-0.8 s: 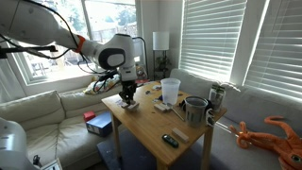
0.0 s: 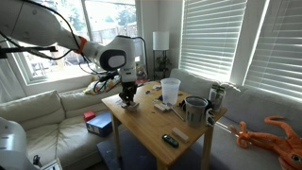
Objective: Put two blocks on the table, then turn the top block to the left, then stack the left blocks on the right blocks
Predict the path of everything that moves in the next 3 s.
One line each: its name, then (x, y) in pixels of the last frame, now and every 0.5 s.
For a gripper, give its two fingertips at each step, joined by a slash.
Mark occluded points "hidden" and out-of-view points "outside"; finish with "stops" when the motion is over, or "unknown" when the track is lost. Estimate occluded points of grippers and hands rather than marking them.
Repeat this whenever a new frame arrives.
gripper: (129, 105)/(132, 102) (129, 105)/(132, 103) (130, 105)/(133, 102) (130, 104)/(138, 96) (131, 99)/(137, 89) (129, 95)/(131, 86) (134, 88)/(131, 83)

